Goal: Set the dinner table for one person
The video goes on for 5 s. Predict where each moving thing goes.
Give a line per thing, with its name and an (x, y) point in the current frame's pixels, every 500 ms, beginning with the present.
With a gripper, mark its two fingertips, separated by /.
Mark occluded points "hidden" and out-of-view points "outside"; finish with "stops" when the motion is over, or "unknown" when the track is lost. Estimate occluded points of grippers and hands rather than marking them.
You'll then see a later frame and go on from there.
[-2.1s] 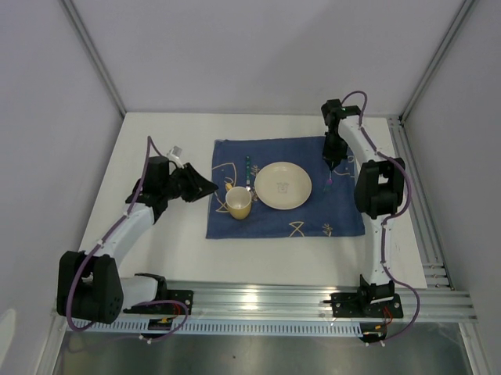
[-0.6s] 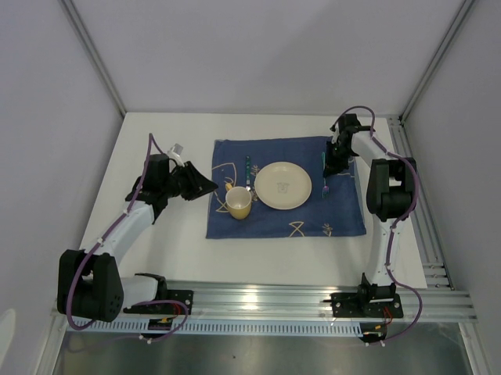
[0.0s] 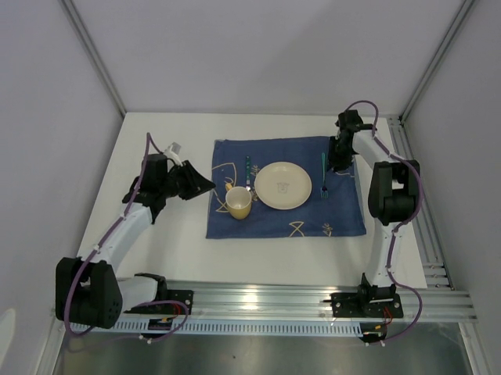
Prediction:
robot's left gripper: (210, 187)/(214, 185) (187, 190)/(198, 174) (162, 181)/(177, 165) (142, 189)/(160, 178) (145, 200)/(160, 194) (146, 205)/(156, 201) (156, 216)/(156, 216) (155, 206)/(155, 206) (144, 200)/(151, 198) (146, 205)/(147, 205) (147, 205)/(147, 205)
robot's right gripper: (328, 169)/(334, 170) (339, 127)/(346, 128) (323, 145)/(329, 146) (329, 155)/(336, 155) (333, 154)/(341, 155) (341, 152)/(348, 153) (354, 142)/(362, 143) (351, 144)/(357, 145) (346, 147)/(355, 148) (344, 152)/(351, 153) (332, 150)/(339, 151)

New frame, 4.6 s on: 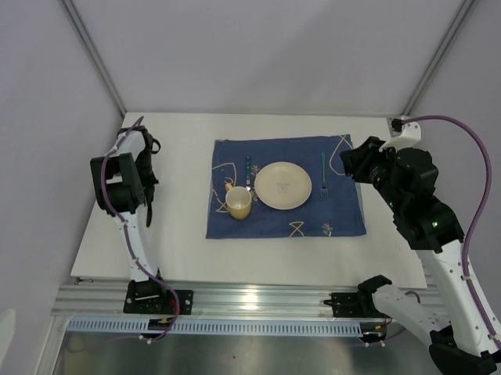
robot's left gripper: (146, 205)/(147, 205) (146, 204)/(146, 204) (148, 187)/(149, 187) (134, 196)/(134, 196) (130, 218)/(130, 218) (133, 234)/(140, 222) (139, 216)/(146, 194) (144, 207)/(149, 190) (141, 203)/(147, 191) (140, 199)/(149, 185) (140, 201)/(155, 190)
robot's right gripper: (343, 152)/(350, 153) (326, 150)/(334, 151) (285, 156)/(299, 152) (235, 155)/(235, 155) (194, 169)/(194, 169) (183, 201)/(183, 201) (202, 194)/(202, 194) (220, 190)/(220, 190) (227, 177)/(227, 177) (232, 168)/(232, 168) (232, 159)/(232, 159)

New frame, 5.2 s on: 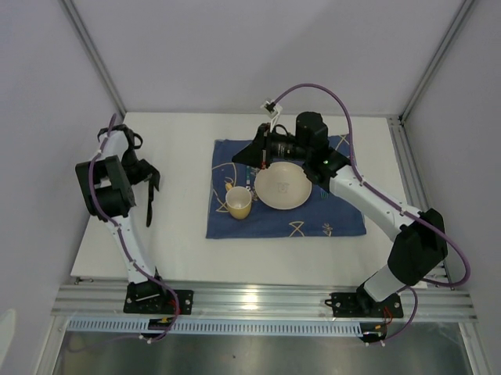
dark table knife: (150, 201) (150, 201) (150, 201) (151, 200) hidden hidden (181, 205) stops
robot's left gripper: (136, 204)/(157, 191) (143, 207)/(150, 204) (147, 208)/(147, 208) (128, 202)/(128, 202) (141, 204)/(141, 204) (145, 204)/(145, 204) (180, 201)/(180, 201) (190, 192)/(190, 192) (170, 195)/(170, 195) (184, 205)/(185, 203) (175, 214)/(180, 197)
robot's right gripper: (233, 158)/(233, 158) (238, 154)/(238, 154) (245, 151)/(245, 151) (256, 148)/(256, 148) (262, 151)/(262, 151) (267, 153)/(267, 153) (271, 156)/(271, 156) stops

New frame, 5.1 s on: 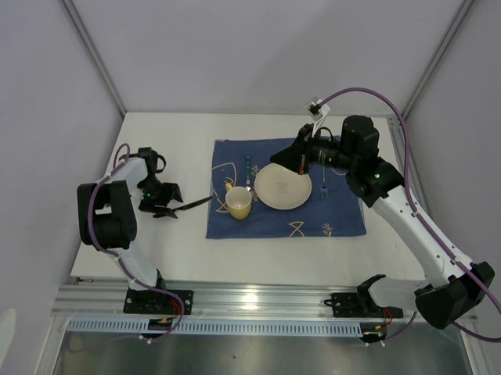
dark table knife: (183, 207) (184, 206) (181, 215) (177, 221) (170, 217) (165, 214) stops
robot's left gripper: (176, 218)/(181, 203) (176, 220)/(182, 208) (174, 213)/(180, 203) (172, 208)/(172, 208) (165, 217)/(165, 217) (161, 220)/(165, 216) (175, 223)/(183, 213) (176, 218)/(184, 210) (175, 225)/(182, 219) (176, 228)/(176, 228) (168, 212)/(175, 207)
robot's right gripper: (271, 157)/(271, 157) (267, 160)/(267, 160) (267, 160)/(267, 160) (265, 160)/(265, 160) (264, 161)/(264, 160) (261, 164)/(263, 161) (262, 167)/(264, 165) (264, 167)/(266, 165) (264, 166)/(266, 164) (261, 164)/(263, 162) (256, 168)/(258, 166)

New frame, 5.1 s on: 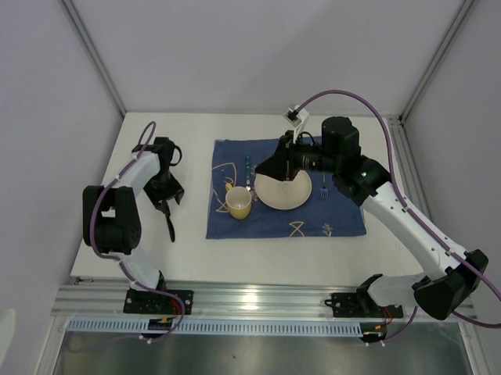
robot's left gripper: (163, 212)/(176, 204) (164, 217)/(171, 213) (167, 223)/(170, 222) (167, 224)/(170, 223) (169, 219)/(171, 219) (173, 204)/(173, 204) (162, 218)/(175, 214) (165, 225)/(177, 221) (172, 224)/(174, 224) (172, 224)/(174, 224) (174, 219)/(174, 219)

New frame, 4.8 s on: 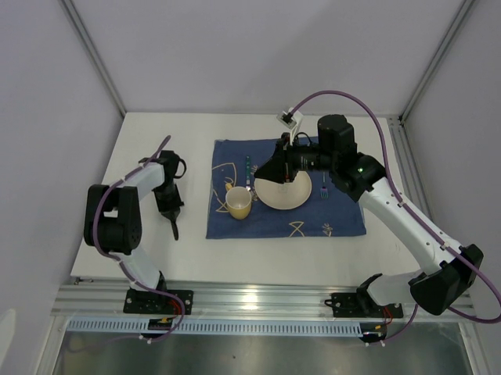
dark table knife: (171, 212) (172, 212) (172, 212) (173, 214) (174, 215) (178, 199) (195, 183) (210, 165) (221, 149) (225, 149) (230, 154)
robot's left gripper: (173, 220)/(174, 220) (174, 218)/(174, 218) (169, 220)/(176, 218) (173, 224)/(177, 222) (176, 230)/(178, 229) (177, 209)/(179, 208) (199, 196)/(202, 195) (210, 178)/(212, 177) (224, 157)/(226, 156) (222, 164)/(224, 164) (228, 163)/(230, 163)
robot's right gripper: (255, 174)/(256, 172) (254, 174)/(256, 172) (254, 174)/(256, 172) (254, 174)/(256, 172) (254, 174)/(256, 172) (252, 175)/(254, 173) (252, 175)/(254, 173) (253, 175)/(255, 173) (260, 173)/(262, 171) (264, 173)/(267, 171) (268, 178)/(271, 176)

